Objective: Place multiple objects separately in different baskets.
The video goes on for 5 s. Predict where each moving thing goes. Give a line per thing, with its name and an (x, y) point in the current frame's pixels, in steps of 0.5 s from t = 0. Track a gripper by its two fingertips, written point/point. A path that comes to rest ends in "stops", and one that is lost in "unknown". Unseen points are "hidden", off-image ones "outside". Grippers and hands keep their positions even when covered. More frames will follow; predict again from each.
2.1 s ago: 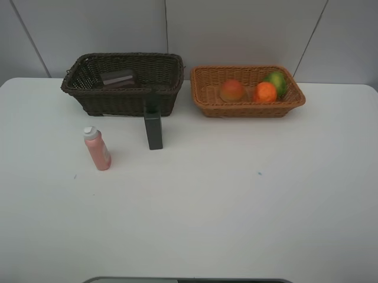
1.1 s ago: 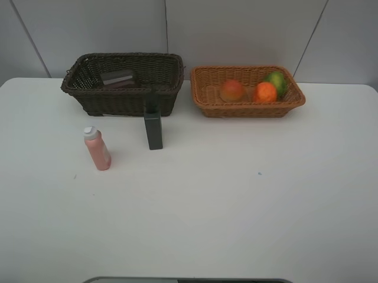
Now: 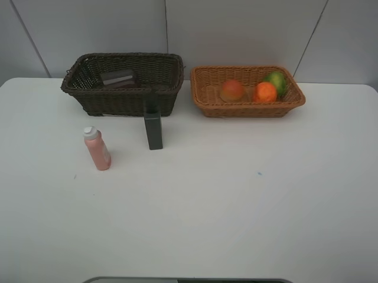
pink bottle with white cap: (97, 149) (97, 149) (97, 149) (97, 149) (97, 149) (97, 149) (97, 149) (97, 149) (98, 149) (97, 137) (95, 122)
black robot gripper: outside outside outside outside (13, 124)/(54, 124) (58, 129)/(101, 130) (74, 141)/(114, 141) (81, 147)/(120, 147) (86, 148)/(113, 150) (86, 135)/(108, 137) (85, 119)/(107, 123)

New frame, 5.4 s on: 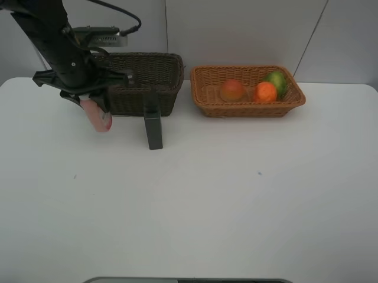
pink bottle with white cap: (94, 111) (113, 75) (132, 57) (145, 73) (142, 84) (133, 91) (133, 91) (133, 91) (133, 91) hidden hidden
dark translucent cup: (118, 80) (118, 80) (118, 80) (118, 80) (115, 80) (109, 80) stops
black robot gripper: (83, 108)/(107, 112) (103, 72)/(124, 75) (122, 53)/(141, 55) (132, 66)/(154, 68) (127, 69)/(160, 72) (126, 71)/(163, 74) (123, 76)/(162, 79) (122, 81)/(163, 82) (122, 87)/(165, 84) (130, 107)/(170, 103) (135, 119)/(171, 118)

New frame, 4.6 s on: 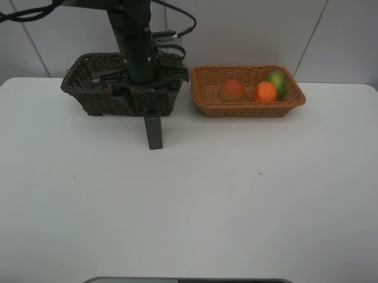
dark green pump bottle: (153, 121) (153, 121) (154, 121) (148, 98) (140, 66) (132, 35) (139, 48) (146, 67) (146, 72) stops
black robot gripper: (133, 113)/(172, 109) (135, 122)/(171, 121) (143, 124)/(166, 124) (138, 99)/(157, 99) (129, 67)/(149, 67) (120, 34)/(141, 34) (128, 48)/(148, 49) (136, 67)/(153, 68) (132, 70)/(156, 72) (119, 50)/(153, 54) (109, 28)/(146, 33)

